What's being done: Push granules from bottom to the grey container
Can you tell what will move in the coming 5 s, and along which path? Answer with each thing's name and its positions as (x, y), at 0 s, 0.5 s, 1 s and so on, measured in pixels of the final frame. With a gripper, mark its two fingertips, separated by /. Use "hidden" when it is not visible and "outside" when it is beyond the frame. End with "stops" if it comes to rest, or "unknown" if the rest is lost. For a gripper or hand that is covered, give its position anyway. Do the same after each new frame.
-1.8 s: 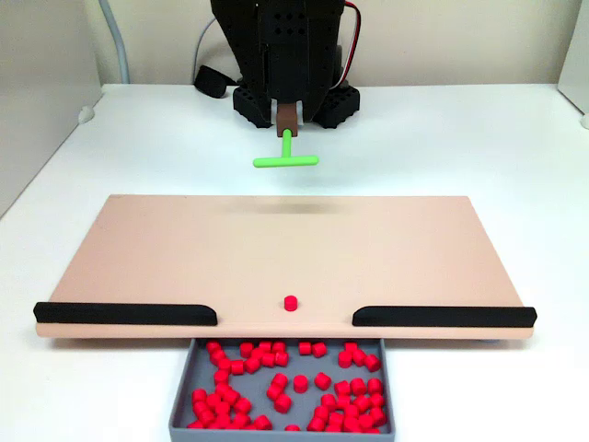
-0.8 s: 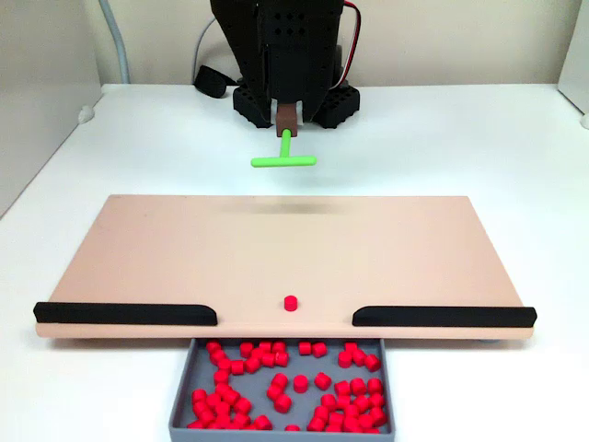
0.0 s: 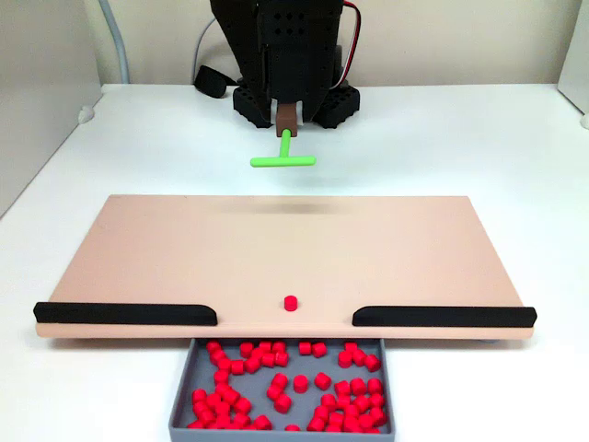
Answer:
green T-shaped pusher with brown handle: (284, 139) (287, 139) (292, 139) (294, 145) (298, 157) (295, 181) (286, 204) (288, 223) (290, 240) (292, 243) (297, 276)
red cylindrical granule: (291, 303) (291, 303) (291, 303) (291, 303) (291, 303) (291, 303) (291, 303) (291, 303) (291, 303) (291, 303) (292, 340)
gripper: (275, 118)/(285, 118) (275, 118)/(285, 118) (283, 118)/(293, 118) (283, 120)/(293, 121) (279, 131)/(289, 131) (291, 162)/(301, 162) (275, 180)/(285, 181) (275, 202)/(285, 203) (278, 222)/(289, 222) (281, 228)/(291, 228) (283, 260)/(294, 260)

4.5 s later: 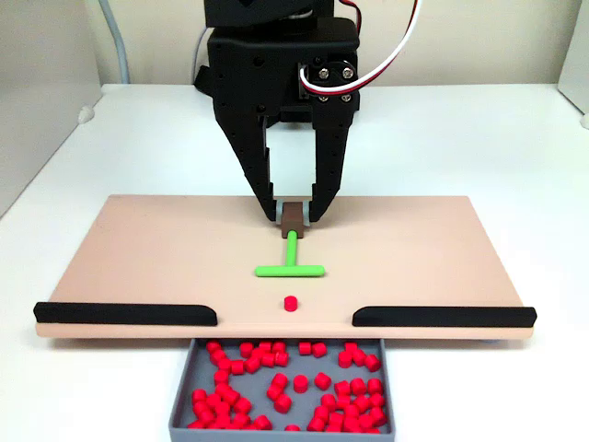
green T-shaped pusher with brown handle: (292, 243) (297, 276) (297, 302) (296, 304) (294, 215) (293, 142) (288, 118) (280, 115) (281, 116) (290, 119) (293, 119)
red cylindrical granule: (291, 303) (292, 340) (303, 363) (315, 377) stops
gripper: (281, 228)/(291, 228) (283, 260)/(294, 260) (283, 319)/(294, 320) (280, 291)/(291, 292) (280, 185)/(292, 185) (282, 121)/(293, 121) (280, 97)/(290, 98) (267, 91)/(277, 92) (274, 97)/(284, 98) (274, 102)/(284, 102) (280, 102)/(290, 103)

